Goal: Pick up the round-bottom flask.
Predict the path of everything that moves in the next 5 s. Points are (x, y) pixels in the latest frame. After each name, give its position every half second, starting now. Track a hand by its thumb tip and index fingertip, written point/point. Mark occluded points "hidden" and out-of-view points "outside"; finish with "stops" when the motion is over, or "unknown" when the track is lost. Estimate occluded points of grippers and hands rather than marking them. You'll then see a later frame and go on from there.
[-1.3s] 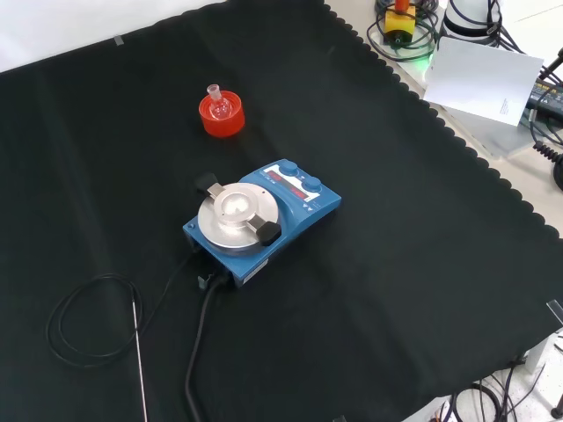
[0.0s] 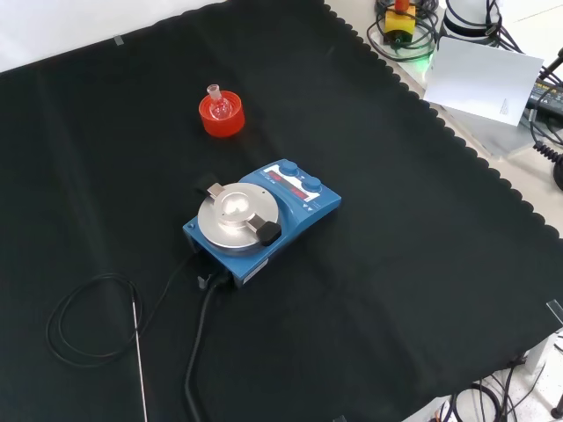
white and black robot hand: outside outside outside (222, 39)/(179, 29) (220, 56)/(180, 48) (220, 76)/(181, 71) (221, 84)/(183, 80) (226, 86)/(187, 83) (230, 89)/(191, 86) (230, 93)/(192, 90) (230, 98)/(193, 94)

